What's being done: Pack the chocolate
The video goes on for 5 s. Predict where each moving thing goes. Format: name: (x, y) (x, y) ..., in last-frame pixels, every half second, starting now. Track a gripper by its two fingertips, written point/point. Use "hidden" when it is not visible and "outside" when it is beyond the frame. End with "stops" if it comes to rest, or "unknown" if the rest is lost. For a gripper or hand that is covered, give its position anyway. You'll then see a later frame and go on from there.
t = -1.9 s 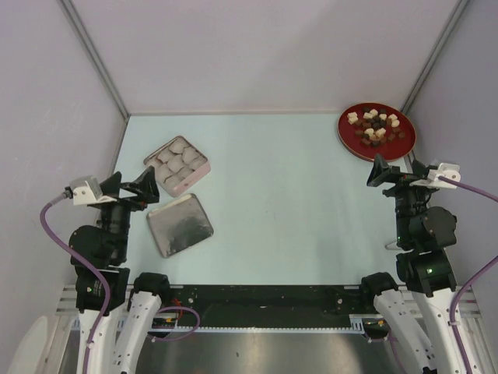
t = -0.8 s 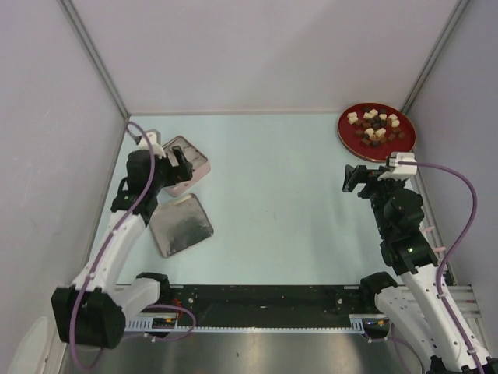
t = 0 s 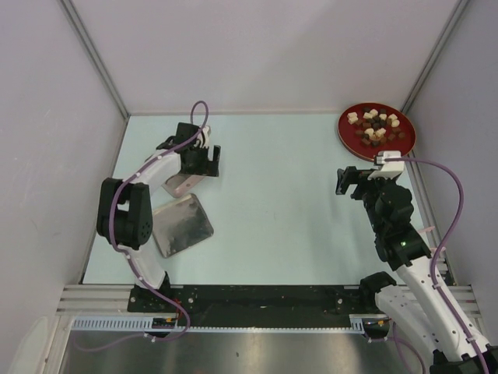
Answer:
pink compartment tin: (184, 169) (204, 173) (225, 179) (234, 189) stops
red plate of chocolates: (376, 132) (376, 132) (376, 132) (376, 132) (376, 132) (375, 132) (375, 133) (362, 145) (329, 173) (318, 187) (315, 189)
brown square chocolate: (366, 142) (366, 142) (366, 142) (366, 142) hidden hidden hidden hidden hidden hidden (307, 203)
brown square chocolate: (358, 123) (358, 123) (358, 123) (358, 123) hidden hidden hidden hidden hidden hidden (296, 180)
robot's left gripper: (195, 172)/(218, 174) (207, 173)/(229, 177) (238, 182)/(261, 188) (249, 203)/(271, 211) (215, 185)/(239, 192) (178, 191)/(206, 194) (170, 189)/(198, 190) (166, 181)/(195, 184) (162, 180)/(192, 183) (162, 181)/(192, 183) (165, 182)/(195, 185)
robot's right gripper: (339, 170)/(369, 169) (337, 170)/(367, 169) (337, 170)/(367, 169) (329, 172)/(358, 170) (334, 150)/(360, 152) (341, 141)/(364, 144) (332, 146)/(352, 147) (308, 167)/(329, 164) (277, 202)/(297, 194) (271, 225)/(290, 214) (291, 186)/(317, 185)

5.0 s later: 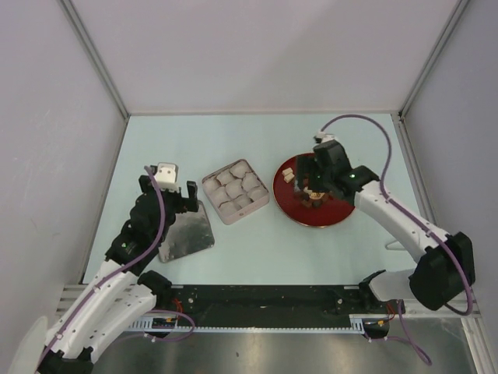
pink-tipped tongs: (416, 242) (416, 242) (416, 242) (413, 236) (406, 223) (355, 196) (281, 188) (266, 188) (259, 189) (258, 187) (258, 185)
robot's left gripper: (166, 182)/(195, 186) (167, 182)/(197, 186) (171, 182)/(201, 188) (173, 183)/(203, 188) (174, 183)/(204, 189) (186, 186)/(214, 192) (206, 183)/(231, 185) (228, 187)/(246, 181) (241, 187)/(253, 181) (249, 182)/(252, 180) (250, 183)/(252, 180)
robot's right gripper: (297, 183)/(324, 184) (378, 200)/(396, 221) (411, 223)/(416, 238) (402, 231)/(404, 237) (394, 224)/(394, 224) (347, 189)/(347, 189) (281, 191)/(281, 191) (263, 201)/(263, 201) (257, 199)/(257, 199) (256, 198)/(256, 198) (252, 199)/(263, 190)

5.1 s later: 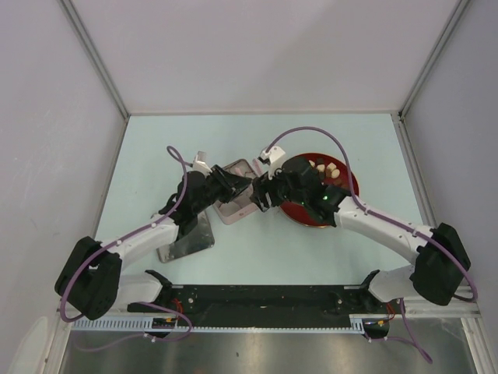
pink-tipped tongs: (258, 184) (263, 182) (267, 182) (269, 182) (266, 184) (286, 193) (309, 201) (316, 209) (312, 212) (307, 213) (304, 210)
robot's left gripper: (250, 182)/(251, 179) (252, 179)/(252, 175) (255, 178)/(255, 174) (259, 179)/(260, 175) (260, 179)/(261, 175) (243, 182)/(253, 172) (188, 169)/(214, 168) (170, 171)/(200, 173) stops
robot's right gripper: (251, 198)/(267, 185) (261, 192)/(283, 179) (261, 195)/(280, 184) (262, 195)/(276, 187) (267, 195)/(272, 191) (280, 201)/(283, 199) (307, 210)/(312, 209) (317, 220)/(323, 219) (313, 223)/(322, 222) (307, 227)/(316, 225) (307, 223)/(314, 221)

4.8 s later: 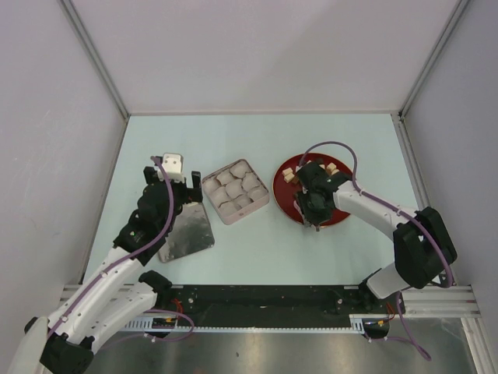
pink-tipped tongs: (306, 213) (301, 203) (285, 187) (260, 173) (250, 176) (249, 176) (248, 176) (248, 176) (249, 173) (269, 173) (299, 190)
robot's left gripper: (168, 174)/(198, 176) (167, 174)/(197, 176) (166, 174)/(196, 176) (159, 176)/(190, 176) stops
robot's right gripper: (307, 225)/(315, 223) (304, 222)/(311, 220) (291, 195)/(296, 192) (261, 181)/(266, 178) (254, 185)/(258, 183) (251, 184)/(256, 181) (251, 184)/(256, 182) (250, 184)/(256, 181) (249, 183)/(257, 178) (269, 182)/(280, 177) (306, 204)/(317, 202)

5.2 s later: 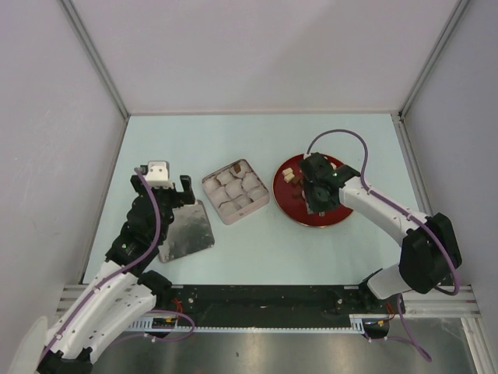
pink-tipped tongs: (312, 198) (311, 199) (308, 200) (308, 201) (309, 202) (301, 192) (275, 183) (235, 183) stops
robot's right gripper: (313, 211)/(323, 209) (309, 210)/(317, 209) (309, 213)/(317, 212) (309, 215)/(317, 213) (311, 216)/(318, 214) (310, 210)/(317, 208) (277, 186)/(282, 184) (239, 188)/(245, 185) (238, 193)/(243, 190) stops

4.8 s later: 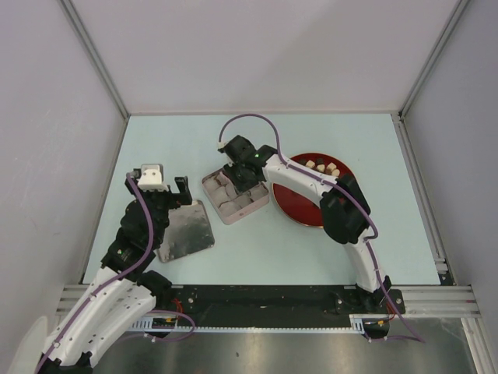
pink-tipped tongs: (234, 184) (233, 185) (233, 185) (253, 172) (295, 189) (297, 191) (298, 192) (299, 194) (299, 194) (293, 190) (266, 191)
robot's right gripper: (239, 192)/(244, 189) (239, 194)/(245, 190) (237, 192)/(244, 188) (254, 177)/(261, 173) (297, 200)/(306, 197) (302, 202)/(310, 201) (298, 205)/(306, 204) (300, 207)/(307, 206) (301, 206)/(307, 205) (295, 199)/(301, 197) (266, 191)/(271, 188)

